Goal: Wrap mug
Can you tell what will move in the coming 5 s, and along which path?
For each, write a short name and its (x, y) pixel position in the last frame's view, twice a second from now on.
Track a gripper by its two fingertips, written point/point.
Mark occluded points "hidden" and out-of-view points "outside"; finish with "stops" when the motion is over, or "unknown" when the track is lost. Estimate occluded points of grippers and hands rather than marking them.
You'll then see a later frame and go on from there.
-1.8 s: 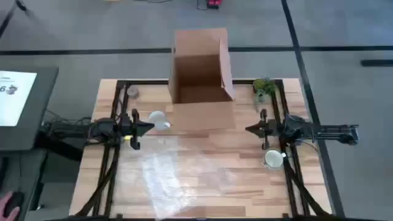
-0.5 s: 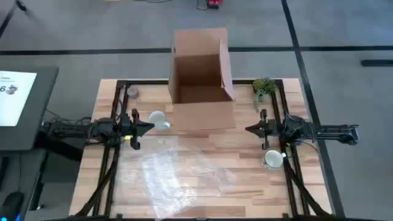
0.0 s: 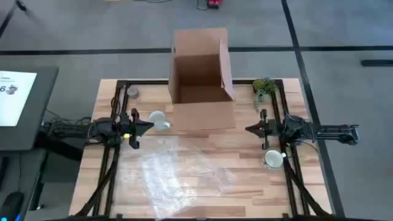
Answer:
clear bubble wrap sheet: (172, 174) (172, 174) (172, 174) (172, 174) (172, 174) (172, 174) (172, 174) (172, 175) (176, 176) (185, 176) (193, 174)
left gripper: (154, 125)/(154, 123) (152, 123)/(152, 122) (146, 112)/(146, 110) (152, 123)/(152, 122) (153, 132)/(152, 129) (153, 141)/(152, 136) (156, 150)/(156, 142) (162, 155)/(162, 148) (167, 155)/(168, 153) (174, 156)/(175, 154) (174, 154)/(175, 152)
right gripper: (246, 130)/(246, 128) (246, 126)/(246, 125) (246, 122)/(246, 120) (251, 121)/(251, 119) (248, 129)/(249, 127) (243, 143)/(243, 141) (237, 152)/(237, 150) (235, 152)/(235, 151) (235, 153)/(235, 151) (234, 151)/(234, 149) (233, 149)/(233, 147)

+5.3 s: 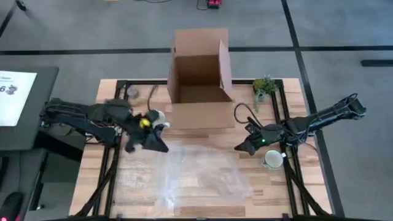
clear bubble wrap sheet: (195, 176) (189, 178) (188, 178) (187, 177) (187, 177) (187, 176) (187, 174) stops
left gripper: (167, 152)/(168, 150) (161, 150)/(161, 147) (162, 149)/(163, 146) (162, 147)/(163, 145) (162, 147)/(163, 145) (161, 144)/(163, 142) (161, 138)/(163, 136) (161, 131)/(163, 130) (160, 136)/(162, 134) (159, 140)/(161, 138) (158, 143)/(159, 141)
right gripper: (234, 149)/(235, 147) (235, 150)/(235, 148) (235, 150)/(235, 148) (235, 150)/(235, 148) (235, 150)/(235, 148) (235, 150)/(235, 148) (235, 150)/(235, 148) (235, 150)/(235, 148) (235, 154)/(234, 151) (234, 157)/(233, 154) (235, 159)/(233, 155)

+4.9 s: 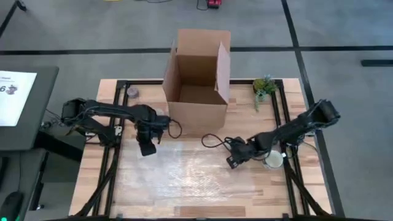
white mug: (158, 118) (158, 118) (158, 118) (158, 118) (158, 118) (158, 118) (158, 118) (157, 124) (156, 157) (180, 175) (198, 172)
left gripper: (158, 144)/(160, 142) (155, 141)/(156, 139) (152, 140)/(153, 136) (149, 139)/(151, 131) (147, 133)/(150, 122) (155, 131)/(157, 120) (157, 127)/(158, 122) (155, 132)/(156, 129) (153, 164)/(154, 161) (177, 181)/(179, 178) (196, 179)/(197, 176)
right gripper: (234, 160)/(232, 157) (239, 154)/(237, 151) (241, 151)/(240, 148) (240, 153)/(238, 147) (232, 158)/(232, 155) (227, 153)/(226, 152) (225, 151)/(225, 149) (225, 150)/(225, 148) (225, 150)/(225, 148) (229, 155)/(229, 153) (232, 158)/(232, 157)

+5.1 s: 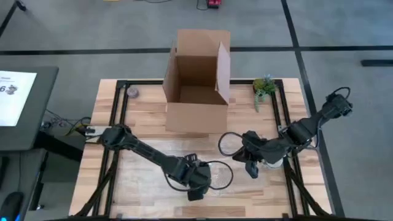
left gripper: (199, 177)/(200, 174) (198, 177)/(199, 174) (197, 176)/(198, 173) (198, 178)/(198, 170) (196, 181)/(197, 169) (188, 185)/(187, 172) (179, 188)/(173, 176) (162, 182)/(153, 171) (157, 180)/(149, 169) (158, 182)/(150, 168) (155, 179)/(147, 164)
right gripper: (233, 159)/(233, 157) (233, 159)/(233, 157) (233, 160)/(233, 158) (234, 160)/(234, 158) (234, 162)/(234, 160) (229, 170)/(229, 165) (217, 179)/(219, 169) (213, 173)/(216, 162) (209, 174)/(212, 164) (204, 174)/(206, 168) (203, 171)/(204, 168)

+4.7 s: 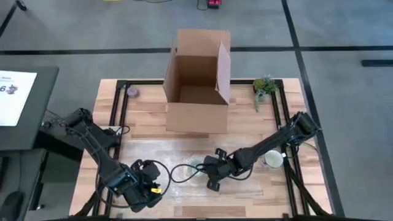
white mug: (198, 167) (198, 165) (198, 166) (198, 167) (198, 167) (198, 165) (198, 162) (198, 160) (204, 157) (204, 160) (203, 163)
left gripper: (159, 185)/(152, 167) (153, 176)/(144, 163) (147, 183)/(139, 168) (142, 188)/(135, 173) (140, 185)/(137, 178) (140, 183)/(137, 178) (140, 182)/(137, 177) (139, 180)/(138, 176) (138, 174)/(136, 171) (136, 169)/(134, 166) (136, 167)/(134, 163)
right gripper: (203, 172)/(204, 169) (203, 170)/(204, 168) (204, 172)/(205, 169) (204, 173)/(206, 170) (204, 172)/(206, 170) (204, 170)/(205, 168) (203, 168)/(205, 165) (203, 166)/(204, 163) (208, 163)/(209, 160) (207, 166)/(209, 163) (207, 169)/(208, 166)

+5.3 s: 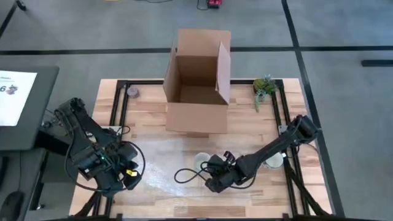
clear bubble wrap sheet: (187, 167) (187, 167) (187, 167) (193, 167) (199, 168) (193, 168) stops
left gripper: (137, 167)/(134, 163) (138, 168)/(136, 164) (138, 168)/(136, 164) (146, 180)/(146, 177) (160, 190)/(160, 185) (146, 182)/(141, 167) (145, 191)/(141, 176) (146, 189)/(141, 176) (147, 187)/(141, 176) (158, 175)/(154, 169) (166, 169)/(165, 166)
right gripper: (207, 169)/(208, 166) (206, 173)/(207, 170) (203, 175)/(206, 168) (205, 179)/(209, 168) (212, 182)/(217, 171) (217, 186)/(221, 174) (217, 188)/(222, 176) (215, 184)/(220, 172) (212, 181)/(217, 169) stops

